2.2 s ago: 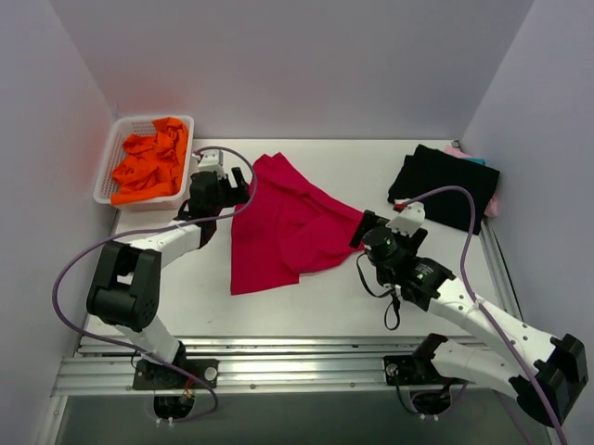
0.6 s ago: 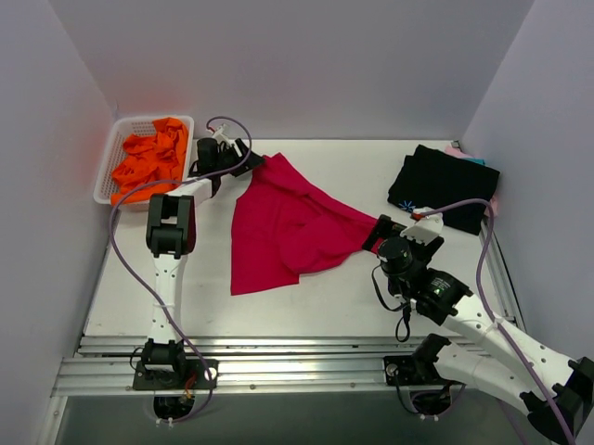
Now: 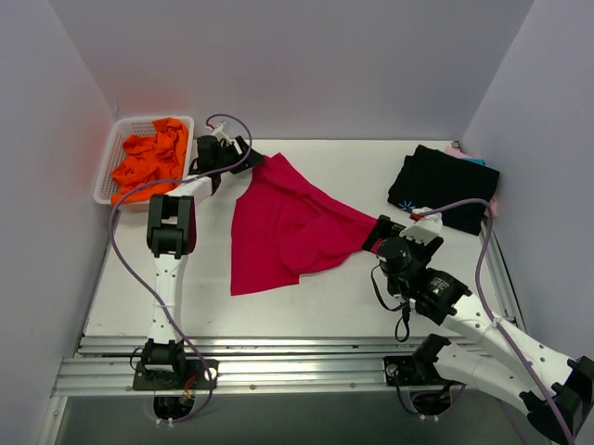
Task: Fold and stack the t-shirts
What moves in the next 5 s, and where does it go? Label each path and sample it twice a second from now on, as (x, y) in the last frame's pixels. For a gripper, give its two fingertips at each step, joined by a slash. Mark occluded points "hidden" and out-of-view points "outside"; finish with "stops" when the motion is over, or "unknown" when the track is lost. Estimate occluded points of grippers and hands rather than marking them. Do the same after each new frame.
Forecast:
robot's left gripper: (252, 161)/(264, 156) (254, 161)/(265, 157) (261, 162)/(262, 161) (260, 162)/(262, 161) (254, 168)/(260, 164) (252, 170)/(253, 169) (251, 168)/(251, 168) (251, 165)/(251, 165) stops
robot's right gripper: (374, 229)/(407, 242) (374, 231)/(407, 244) (375, 231)/(408, 244) (364, 242)/(396, 255) (365, 244)/(396, 258) (365, 245)/(396, 258) (368, 243)/(396, 258) (356, 243)/(380, 257) (374, 238)/(393, 253) (376, 238)/(388, 248) (378, 241)/(381, 243)

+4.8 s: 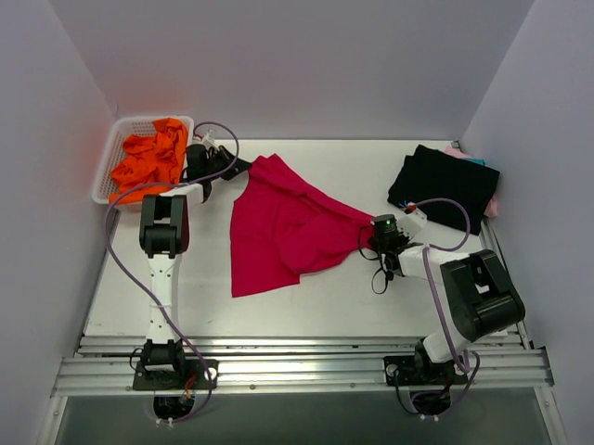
crimson t-shirt: (290, 229) (290, 229) (290, 228) (297, 232) (320, 253) (312, 267) (307, 257) stops
robot's left gripper: (250, 163)/(250, 163) (250, 164)/(250, 164) (241, 165)/(241, 165) (215, 135)/(215, 135) (89, 168)/(89, 168) (201, 133)/(201, 133) (217, 151)/(238, 141) (200, 112)/(226, 103) (230, 181)/(249, 171) (242, 188)/(256, 174) (252, 196)/(266, 181)
robot's right gripper: (377, 240)/(383, 244) (379, 243)/(379, 243) (387, 220)/(387, 220) (420, 181)/(420, 181) (535, 177)/(535, 177) (404, 142)/(404, 142) (378, 158)/(399, 170) (366, 119)/(395, 134) (336, 195)/(366, 203) (344, 206)/(375, 215) (346, 207)/(377, 217)

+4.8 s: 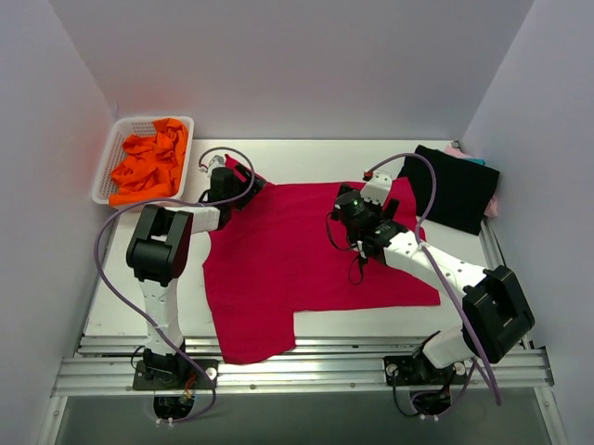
crimson t-shirt: (306, 254) (306, 254) (306, 254) (306, 254) (306, 254) (306, 252) (305, 251) (305, 251) (305, 250) (303, 249) (293, 244)
robot's left gripper: (250, 196)/(264, 181) (249, 194)/(263, 179) (249, 192)/(264, 177) (255, 189)/(259, 184) (257, 178)/(257, 178) (269, 153)/(270, 152) (261, 164)/(284, 159) (235, 151)/(246, 147) (245, 175)/(245, 175) (235, 171)/(235, 171) (218, 170)/(222, 169)
robot's right gripper: (345, 206)/(376, 215) (348, 208)/(378, 218) (349, 209)/(379, 219) (350, 209)/(380, 219) (351, 209)/(381, 219) (355, 211)/(385, 221) (357, 206)/(387, 218) (358, 208)/(374, 214) (363, 209)/(363, 209) (369, 203)/(369, 203) (371, 199)/(372, 199)

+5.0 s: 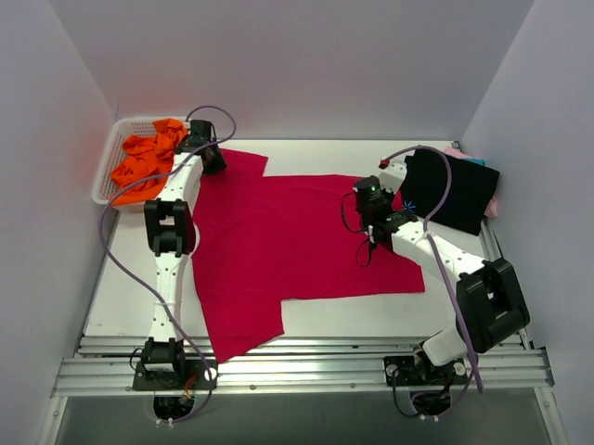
robot's left gripper: (214, 171)/(223, 167) (180, 121)/(207, 108) (244, 196)/(273, 195) (235, 311)/(267, 303) (213, 346)/(245, 335) (215, 349)/(241, 341) (228, 345)/(228, 345) (241, 338)/(241, 338) stops
robot's right gripper: (370, 198)/(373, 199) (357, 174)/(388, 188) (356, 203)/(387, 215) (367, 230)/(397, 245) (364, 236)/(395, 250) (364, 237)/(395, 250) (373, 238)/(403, 254) (375, 251)/(401, 269) (392, 267)/(412, 288) (407, 279)/(416, 290) (410, 282)/(410, 282)

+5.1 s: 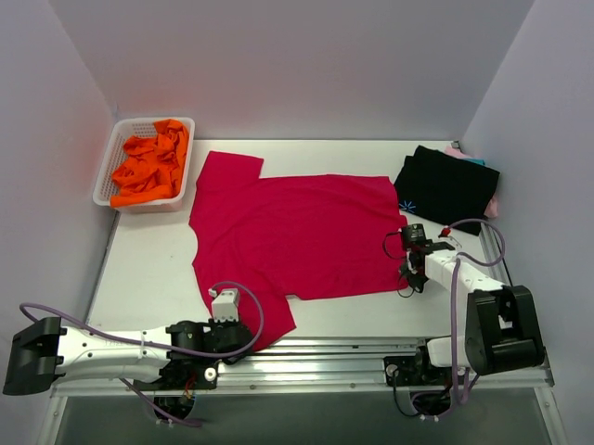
crimson t-shirt: (291, 244) (292, 240) (295, 234) (297, 227) (294, 219) (291, 215) (291, 215) (291, 217) (291, 217) (292, 216) (298, 231)
robot's left gripper: (245, 338)/(245, 338) (254, 316)/(254, 316) (240, 291)/(240, 291) (226, 254)/(226, 254) (231, 209)/(231, 209) (212, 189)/(237, 177) (205, 236)/(230, 220) (210, 270)/(231, 250) (208, 273)/(229, 252) (220, 261)/(220, 261) (203, 265)/(204, 265)
robot's right gripper: (410, 281)/(410, 281) (411, 278)/(411, 278) (415, 256)/(415, 256) (409, 250)/(409, 250) (396, 209)/(396, 209) (387, 182)/(406, 203) (394, 217)/(415, 241) (389, 237)/(409, 259) (396, 215)/(409, 233) (404, 229)/(404, 229) (419, 256)/(419, 256)

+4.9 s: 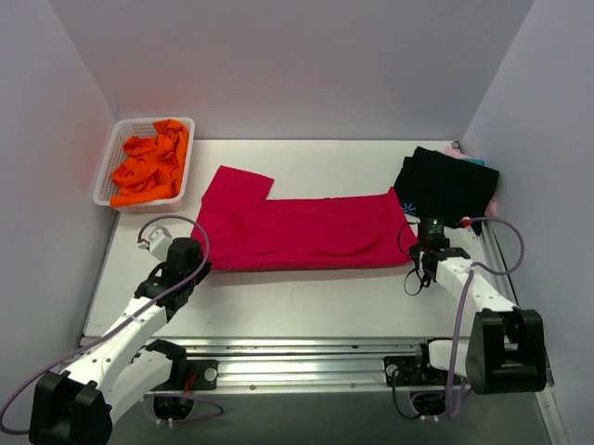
crimson t-shirt: (297, 229) (304, 244) stops
robot's left gripper: (204, 261)/(204, 261) (193, 288)/(214, 267) (218, 240)/(240, 223) (241, 218)/(256, 209) (249, 214)/(253, 212) (252, 215)/(253, 215) (237, 216)/(237, 216) (230, 202)/(230, 202) (229, 209)/(247, 201) (246, 222)/(262, 215) (253, 219)/(253, 219)
robot's right gripper: (417, 255)/(417, 255) (418, 256)/(434, 283) (416, 224)/(433, 249) (408, 224)/(425, 246) (411, 241)/(411, 243) (402, 245)/(402, 245) (403, 244)/(403, 244) (407, 245)/(407, 245) stops

